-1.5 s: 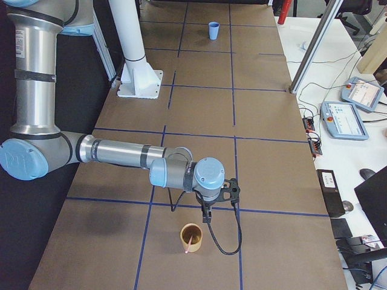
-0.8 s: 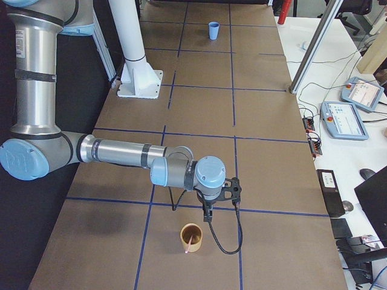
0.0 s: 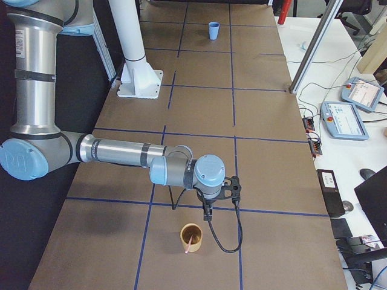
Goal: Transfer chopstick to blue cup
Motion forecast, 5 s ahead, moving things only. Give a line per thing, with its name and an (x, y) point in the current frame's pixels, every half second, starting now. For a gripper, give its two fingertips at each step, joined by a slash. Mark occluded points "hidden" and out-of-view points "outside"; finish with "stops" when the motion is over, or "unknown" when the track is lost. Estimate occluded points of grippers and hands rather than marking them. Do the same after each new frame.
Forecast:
blue cup: (213, 31) (213, 31) (213, 31) (213, 31) (213, 31) (213, 31) (212, 35) (210, 43) (208, 51) (209, 71) (211, 81)
robot's left gripper: outside outside outside/(217, 3) (214, 12)/(215, 16) (213, 18)/(214, 23) (211, 23)/(212, 27) (212, 26)/(212, 27) (214, 24)/(214, 24) (208, 38)/(208, 39) (207, 68)/(208, 69) (210, 77)/(210, 77)

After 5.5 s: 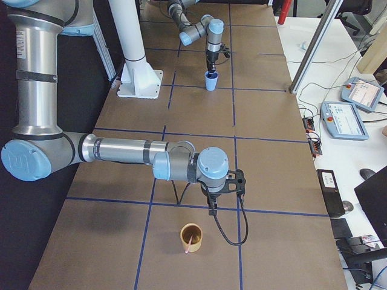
robot's left gripper: (210, 76)/(210, 76) (208, 73)/(210, 77) (207, 63)/(210, 69) (207, 41)/(211, 47) (210, 21)/(212, 28) (210, 19)/(212, 26) stops
robot's right gripper: (212, 186)/(212, 209) (212, 186)/(212, 209) (212, 186)/(213, 209) (211, 183)/(212, 206) (198, 198)/(198, 221) (189, 216)/(186, 240) (196, 217)/(193, 242) (199, 221)/(197, 246) (193, 227)/(192, 252) (188, 229)/(186, 254) (188, 228)/(187, 253)

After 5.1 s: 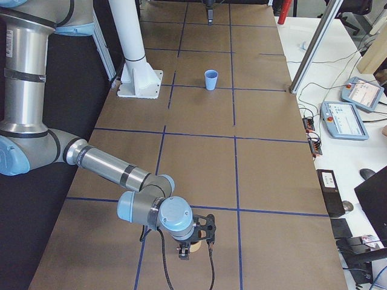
pink chopstick: hidden hidden hidden hidden (186, 237) (186, 237) (186, 237) (186, 238) (186, 234) (187, 229) (192, 215)
robot's right gripper: (188, 228)/(187, 252) (188, 230)/(188, 249) (181, 229)/(179, 248) (178, 224)/(176, 243) (177, 220)/(176, 239) (178, 221)/(177, 240) (178, 225)/(176, 241) (178, 229)/(177, 240) (177, 235)/(177, 237) (180, 224)/(179, 227) (173, 211)/(172, 213)

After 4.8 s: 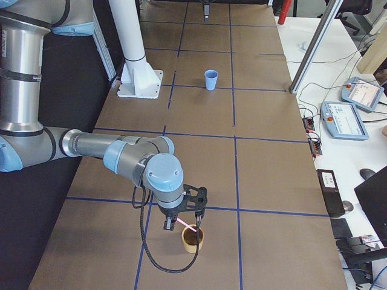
pink chopstick: (187, 225) (204, 191) (219, 154) (228, 111) (236, 73) (223, 66) (213, 60) (210, 64) (207, 68) (204, 72) (204, 72)
robot's left gripper: (205, 16)/(206, 22) (205, 15)/(206, 21) (206, 14)/(207, 20) (210, 9)/(210, 16) (219, 2)/(219, 9) outside outside outside outside outside outside
robot's right gripper: (175, 216)/(175, 218) (180, 193)/(180, 196) (224, 138)/(224, 140) (238, 88)/(238, 90) (229, 57)/(229, 59) (216, 47)/(216, 48) (207, 48)/(207, 49) (203, 53)/(203, 54) (202, 57)/(202, 59) (207, 53)/(205, 60) (220, 61)/(218, 74)

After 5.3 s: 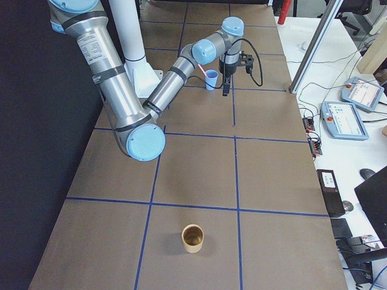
robot's right gripper: (224, 81)/(224, 95) (227, 133)/(227, 152) (219, 163)/(216, 183) (214, 178)/(213, 200) (214, 183)/(213, 204) stops

